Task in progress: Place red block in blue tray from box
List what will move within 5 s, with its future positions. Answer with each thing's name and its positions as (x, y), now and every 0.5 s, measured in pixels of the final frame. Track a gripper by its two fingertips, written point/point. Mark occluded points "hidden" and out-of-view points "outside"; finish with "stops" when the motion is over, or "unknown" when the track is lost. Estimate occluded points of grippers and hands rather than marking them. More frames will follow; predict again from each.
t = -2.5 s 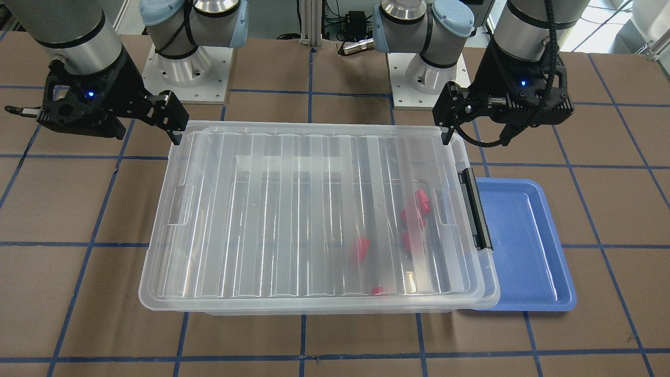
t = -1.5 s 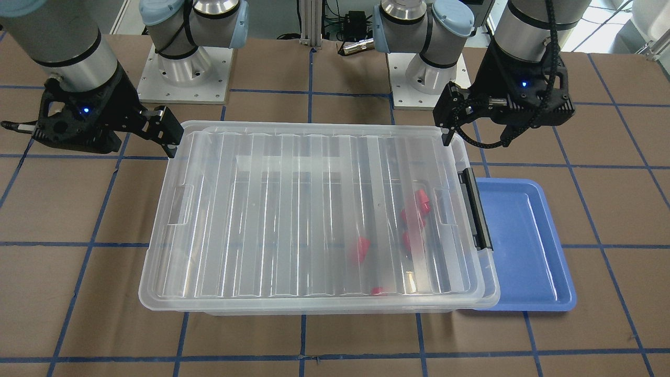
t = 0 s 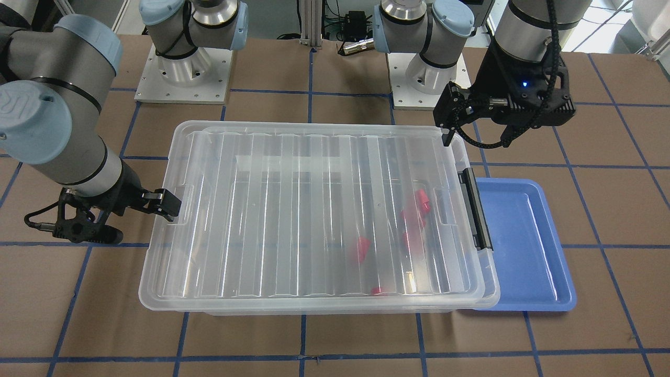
clear plastic box lid: (312, 215) (296, 215) (279, 215) (255, 214) (232, 214) (223, 213) (216, 213) (210, 213) stops
robot's left gripper: (501, 143)/(447, 143) (500, 143)/(447, 142) (500, 142)/(447, 141) (500, 142)/(447, 141) (500, 142)/(447, 141) (500, 142)/(446, 141) (498, 145)/(445, 144) (480, 189)/(430, 188) (451, 225)/(408, 228) (442, 229)/(401, 234) (434, 224)/(396, 229)
robot's right gripper: (170, 215)/(124, 210) (154, 219)/(109, 214) (129, 221)/(83, 215) (110, 220)/(63, 215) (86, 218)/(37, 215) (65, 215)/(15, 213) (62, 215)/(12, 213) (62, 215)/(12, 213) (60, 213)/(9, 212) (49, 196)/outside (34, 159)/outside

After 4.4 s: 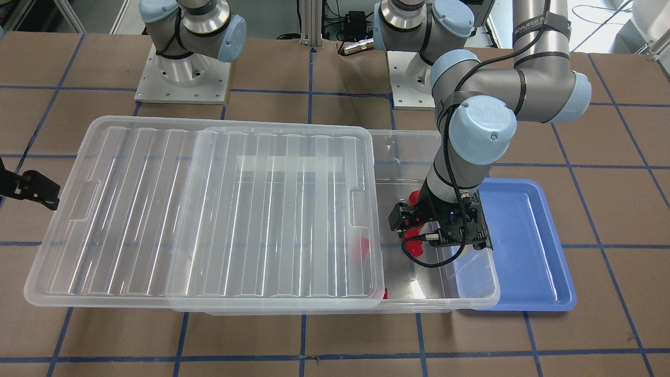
red block: (412, 243) (412, 243) (412, 243) (412, 243) (412, 243) (412, 243) (412, 243) (412, 243) (421, 234) (433, 224) (462, 223)
robot's left gripper: (443, 230)/(402, 234) (436, 225)/(397, 231) (430, 227)/(393, 233) (428, 233)/(391, 238) (427, 235)/(391, 240) (425, 240)/(390, 245) (418, 247)/(396, 250) (414, 245)/(400, 247) (422, 239)/(407, 241) (436, 228)/(420, 230) (468, 220)/(451, 222)
robot's right gripper: (53, 204)/outside (34, 162)/outside (33, 154)/outside stops

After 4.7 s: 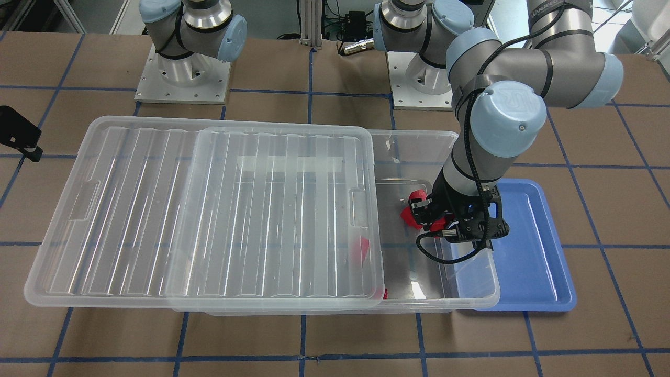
clear plastic box lid: (210, 213) (210, 213) (210, 213) (210, 213) (210, 213) (210, 213) (210, 213) (210, 213) (212, 213) (222, 214) (240, 215)
red block: (437, 221) (475, 224) (513, 228) (521, 231) (505, 234) (497, 235) stops
robot's left gripper: (443, 225)/(427, 226) (488, 220)/(470, 220) (539, 227)/(524, 225) (522, 236)/(509, 234) (513, 237)/(500, 234) (541, 235)/(504, 228) (546, 219)/(499, 211) (539, 194)/(487, 187) (517, 158)/(463, 151) (501, 146)/(448, 136) (501, 138)/(448, 129)
robot's right gripper: (36, 157)/outside (38, 157)/outside (38, 160)/outside (35, 165)/outside (28, 187)/outside (36, 199)/outside (45, 205)/outside (53, 205)/(4, 203) (57, 206)/(10, 203) (63, 207)/(16, 203) (79, 210)/(33, 204)

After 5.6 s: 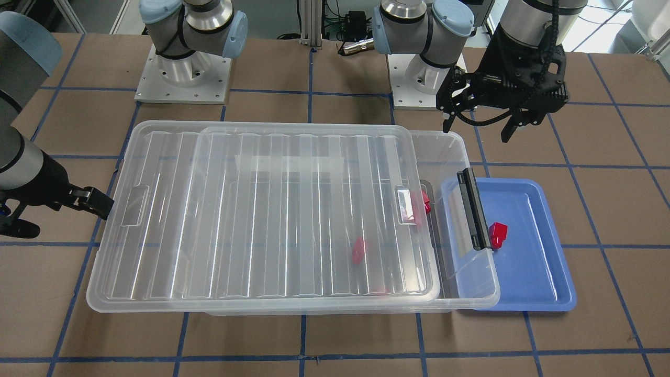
clear plastic box lid: (267, 216) (281, 216) (296, 216) (305, 216) (309, 216) stops
robot's right gripper: (107, 214)/(62, 206) (126, 216)/(81, 207) (139, 216)/(93, 207) (144, 215)/(98, 207) (149, 216)/(103, 208) (151, 216)/(105, 209) (140, 209)/(91, 202) (136, 157)/(83, 150) (177, 139)/(123, 135) (177, 133)/(122, 130) (173, 128)/(117, 125)

